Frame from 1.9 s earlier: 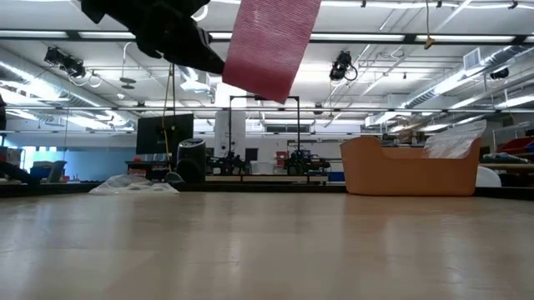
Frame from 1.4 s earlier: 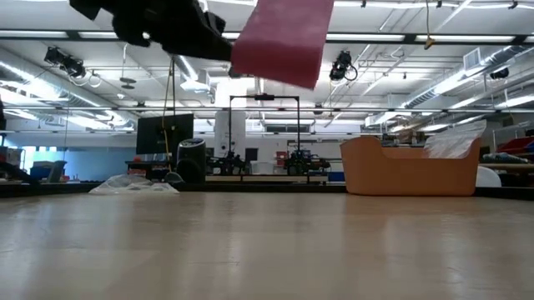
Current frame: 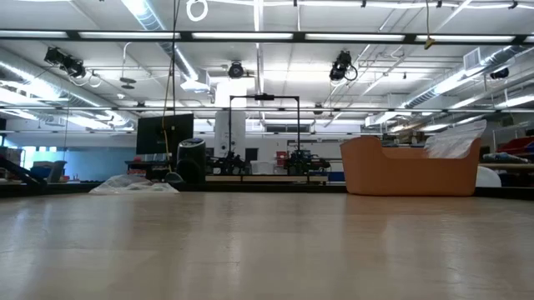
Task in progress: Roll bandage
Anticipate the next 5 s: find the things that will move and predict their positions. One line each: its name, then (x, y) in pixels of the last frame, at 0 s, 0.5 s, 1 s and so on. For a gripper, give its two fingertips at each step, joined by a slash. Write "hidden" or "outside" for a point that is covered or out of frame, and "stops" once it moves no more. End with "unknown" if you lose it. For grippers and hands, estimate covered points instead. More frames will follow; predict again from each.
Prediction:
pink bandage: hidden hidden (288, 24) (253, 80) (256, 151) (262, 137) (268, 122) (269, 117) (269, 117) (277, 88) (288, 51)
robot's right gripper: outside (293, 27)/(293, 27) (287, 32)/(290, 33) (278, 6)/(285, 13) outside/(340, 7) (359, 38)/(351, 61) (393, 33)/(375, 58) (339, 143)/(329, 146) (316, 212)/(313, 208) (302, 63)/(301, 63) outside

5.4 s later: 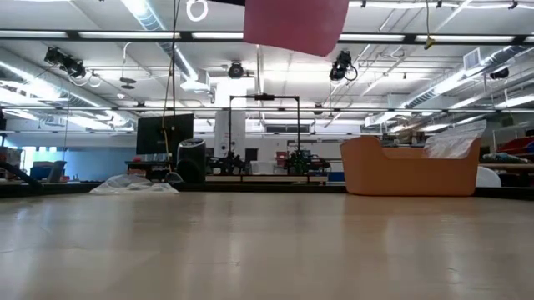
pink bandage: (296, 22) (295, 25) (295, 37) (307, 42) hidden hidden hidden (228, 41) (128, 88) (117, 110) (106, 133)
robot's left gripper: (255, 5)/(255, 5) (254, 23)/(254, 23) (259, 53)/(259, 53) (266, 68)/(266, 67) outside outside outside outside outside outside outside
robot's right gripper: outside outside outside outside outside outside (274, 23)/(274, 23) (264, 64)/(265, 65) (249, 8)/(255, 19) outside outside

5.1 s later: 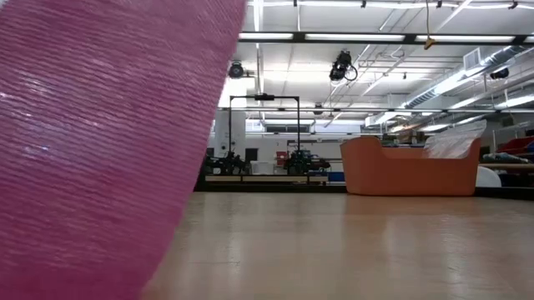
pink bandage: (103, 137) (159, 129) (214, 120) (269, 111) (262, 122) (259, 117) (255, 89) (253, 50) (269, 25) (278, 18) (288, 34)
robot's left gripper: outside outside outside (260, 33)/(260, 33) (255, 60)/(254, 60) (255, 62)/(254, 62) (250, 64)/(250, 64) (248, 69)/(248, 69) (249, 43)/(248, 42) (246, 22)/(246, 21) (235, 1)/outside
robot's right gripper: outside (333, 74)/(330, 88) (374, 89)/(361, 106) (316, 132)/(315, 136) (263, 178)/(269, 177) (260, 203)/(262, 202) (264, 64)/(264, 64) outside outside outside (347, 33)/(347, 33)

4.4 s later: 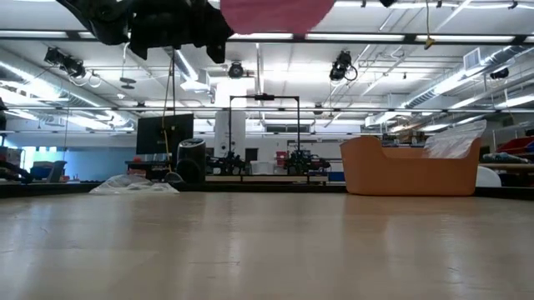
pink bandage: (276, 14) (285, 36) (304, 25) (277, 35) (250, 45) (236, 53) (239, 47) (246, 22) (249, 21) (228, 20) (209, 14)
robot's left gripper: (247, 22)/(247, 21) (236, 2)/(236, 1) outside (228, 23)/(227, 22) (221, 81)/(220, 80) (213, 86)/(212, 85) (212, 85)/(212, 85) (195, 18)/(194, 17) outside outside outside
robot's right gripper: outside (348, 42)/(348, 42) (362, 43)/(362, 43) outside outside outside outside outside (287, 41)/(287, 41) (271, 27)/(274, 33) (278, 10)/(284, 29)

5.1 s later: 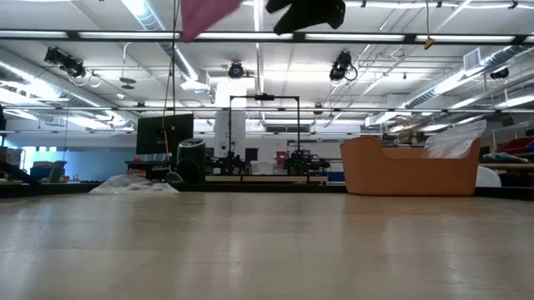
pink bandage: (205, 13) (219, 16) (216, 12) (202, 6) (221, 18) (227, 20) (226, 14) hidden hidden hidden hidden
robot's left gripper: outside outside outside outside (197, 32)/(197, 32) (198, 26)/(197, 26) outside outside outside outside outside
robot's right gripper: (269, 8)/(275, 31) outside/(254, 21) (230, 21)/(233, 25) outside outside outside outside/(237, 4) outside outside outside outside

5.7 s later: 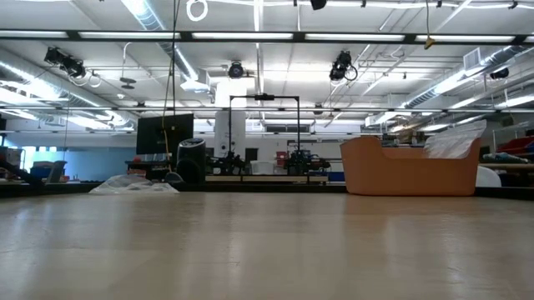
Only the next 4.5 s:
pink bandage: hidden hidden hidden hidden hidden hidden (249, 123) (270, 190) (271, 191) (264, 191)
robot's left gripper: outside outside outside outside outside (196, 22)/(195, 22) (202, 135)/(201, 136) (223, 219)/(222, 221) (225, 207)/(217, 220) (213, 195)/(200, 212)
robot's right gripper: outside outside outside outside outside outside outside outside outside outside/(310, 14)

